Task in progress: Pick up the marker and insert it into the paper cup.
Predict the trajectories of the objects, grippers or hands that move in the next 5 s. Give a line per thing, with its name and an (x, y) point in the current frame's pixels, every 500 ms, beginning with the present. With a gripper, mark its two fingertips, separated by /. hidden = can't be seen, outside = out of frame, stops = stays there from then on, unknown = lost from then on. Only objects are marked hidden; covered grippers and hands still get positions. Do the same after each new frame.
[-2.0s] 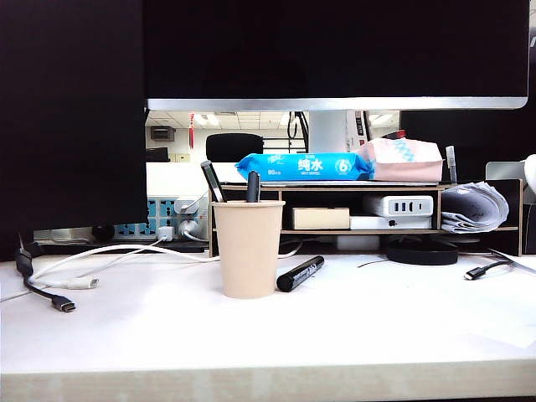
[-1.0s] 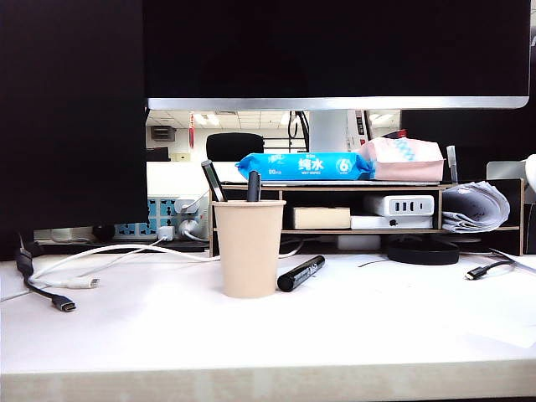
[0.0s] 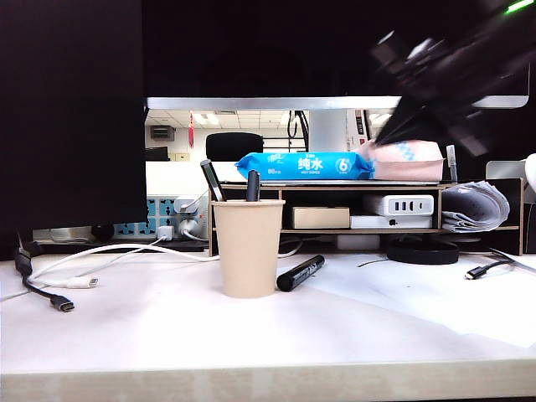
black marker: (301, 273) (301, 273) (301, 273) (301, 273) (301, 273) (301, 273) (301, 273) (300, 273) (303, 273) (326, 268) (325, 248)
robot's left gripper: outside outside (5, 156)/(5, 156) (5, 156)/(5, 156) (4, 161)/(4, 161) stops
robot's right gripper: (370, 139)/(371, 139) (313, 200)/(313, 200) (311, 209)/(311, 210) (310, 235)/(310, 235) (314, 245)/(318, 246) (308, 238)/(317, 242) (305, 248)/(318, 253) (308, 257)/(323, 263) (304, 260)/(320, 266) (311, 263)/(317, 265) (311, 245)/(317, 247)

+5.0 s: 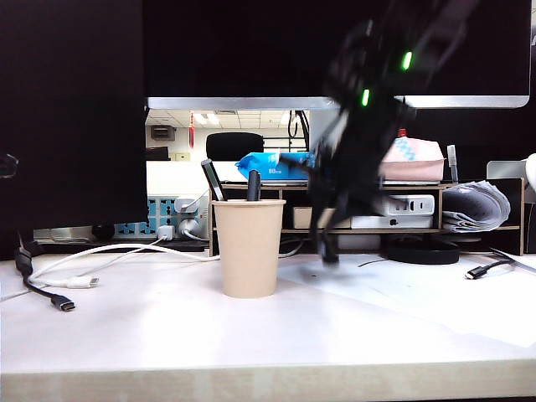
black marker: (325, 247) (354, 117) (437, 61) (378, 101) (276, 135) (261, 157) (252, 173) (242, 203) (239, 218) stops
robot's left gripper: (4, 162)/(4, 162) (3, 163)/(3, 163) (3, 165)/(3, 165) (1, 172)/(1, 172) stops
robot's right gripper: (311, 238)/(317, 241) (325, 114)/(330, 116) (391, 28)/(397, 32) (377, 44)/(382, 49) (273, 81)/(278, 86) (250, 100)/(254, 104) (239, 111)/(243, 114) (236, 113)/(246, 119) (248, 37)/(248, 37) outside outside

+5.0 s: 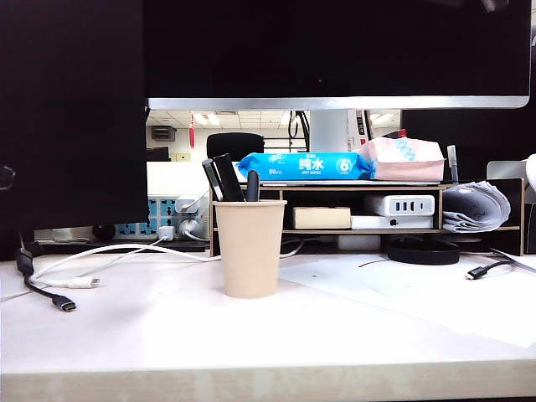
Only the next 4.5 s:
robot's left gripper: (0, 174)/(0, 174) (0, 175)/(0, 175) (0, 175)/(0, 175) (0, 175)/(0, 175) (0, 175)/(0, 175) (0, 175)/(0, 175) (0, 175)/(0, 175) outside outside outside
robot's right gripper: outside (472, 13)/(473, 13) outside outside outside stops

